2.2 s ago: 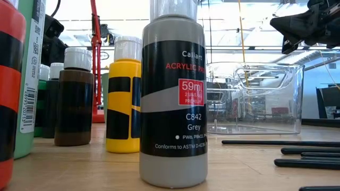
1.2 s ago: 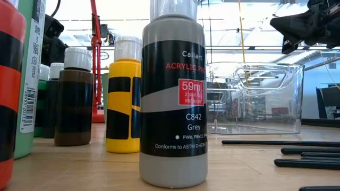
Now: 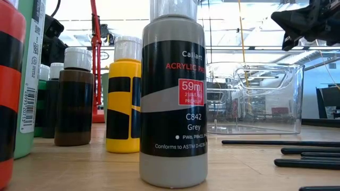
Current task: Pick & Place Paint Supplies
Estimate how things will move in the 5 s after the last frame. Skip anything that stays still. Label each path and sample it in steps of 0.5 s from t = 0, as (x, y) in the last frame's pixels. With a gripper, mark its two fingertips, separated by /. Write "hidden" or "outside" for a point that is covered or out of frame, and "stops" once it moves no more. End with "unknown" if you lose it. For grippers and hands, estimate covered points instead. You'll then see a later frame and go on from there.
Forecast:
clear plastic bin: (251, 99) (251, 99) (251, 99) (251, 99) (251, 99) (251, 99) (251, 99) (251, 99) (250, 99) (246, 99) (243, 99)
long black paintbrush: (284, 143) (284, 143) (284, 143) (284, 143) (284, 143) (284, 143) (284, 143) (284, 143) (282, 145) (278, 151) (273, 156)
black paintbrush with silver ferrule: (318, 151) (318, 151) (318, 151) (318, 151) (318, 151) (318, 151) (318, 151) (318, 151) (316, 150) (312, 148) (309, 145)
robot's right gripper: (275, 18)/(274, 18) (279, 2)/(279, 2) outside outside outside outside outside/(339, 127) outside outside (330, 84)/(330, 84) outside

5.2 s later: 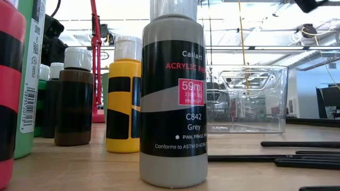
thin black paintbrush: (323, 153) (321, 152) (320, 152) (320, 152) (316, 150) hidden hidden hidden (232, 3) (237, 6) (227, 8)
black paintbrush with silver ferrule: (307, 144) (299, 140) (295, 138) stops
robot's left gripper: (92, 60)/(91, 59) (92, 59)/(91, 59) (92, 59)/(91, 59) (92, 59)/(91, 59) (92, 59)/(91, 59) (92, 59)/(91, 59) (92, 60)/(91, 59) (92, 60)/(91, 59) (92, 59)/(91, 59) (92, 59)/(91, 59) (93, 34)/(93, 33)
robot's right gripper: outside outside outside outside outside outside (328, 33)/(328, 33) outside outside (241, 6)/(241, 6) (232, 8)/(232, 8)

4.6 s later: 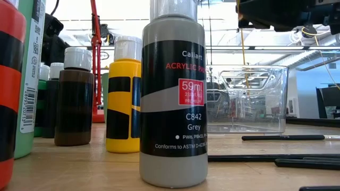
thin black paintbrush: (238, 6) (224, 8) hidden hidden hidden hidden hidden hidden hidden hidden (135, 16)
robot's left gripper: (92, 56)/(92, 55) (93, 30)/(93, 29) (118, 19)/(117, 18) (157, 9)/(156, 8) outside outside outside outside outside outside (141, 6)/(141, 6)
robot's right gripper: (242, 10)/(242, 10) (227, 10)/(227, 10) (205, 30)/(205, 30) (209, 31)/(209, 31) (209, 32)/(209, 32) (207, 30)/(207, 30) (208, 29)/(208, 29) (207, 30)/(207, 30) (207, 30)/(207, 30) stops

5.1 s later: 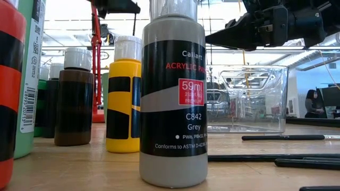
robot's left gripper: (141, 12)/(141, 12) (145, 46)/(145, 46) (139, 68)/(139, 68) (140, 69)/(141, 69) (135, 40)/(136, 36) (96, 2)/(95, 1) (90, 28)/(90, 27) (94, 50)/(94, 50) (94, 55)/(94, 55) (95, 40)/(95, 40) (93, 33)/(92, 33)
robot's right gripper: (208, 32)/(207, 32) (209, 34)/(207, 34) (209, 34)/(207, 34) (209, 34)/(207, 34) (209, 35)/(207, 35) (209, 37)/(207, 37) (209, 37)/(207, 36) (209, 34)/(207, 34) (208, 30)/(206, 30) (208, 30)/(206, 30) (212, 8)/(212, 8)

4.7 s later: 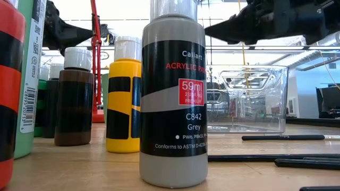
long black paintbrush: (271, 158) (271, 158) (271, 158) (271, 158) (271, 158) (271, 157) (271, 157) hidden hidden hidden (146, 12)
robot's left gripper: (94, 34)/(94, 33) (93, 33)/(93, 33) (93, 32)/(92, 31) (93, 32)/(93, 31) (94, 34)/(94, 33) (94, 33)/(94, 33) (94, 33)/(94, 33) (94, 36)/(94, 36) (81, 25)/(80, 25) (92, 23)/(90, 22) outside
robot's right gripper: (211, 21)/(209, 22) outside (310, 30)/(299, 34) outside/(308, 76) outside/(332, 137) outside outside (299, 7)/(299, 7) outside outside (153, 10)/(153, 10)

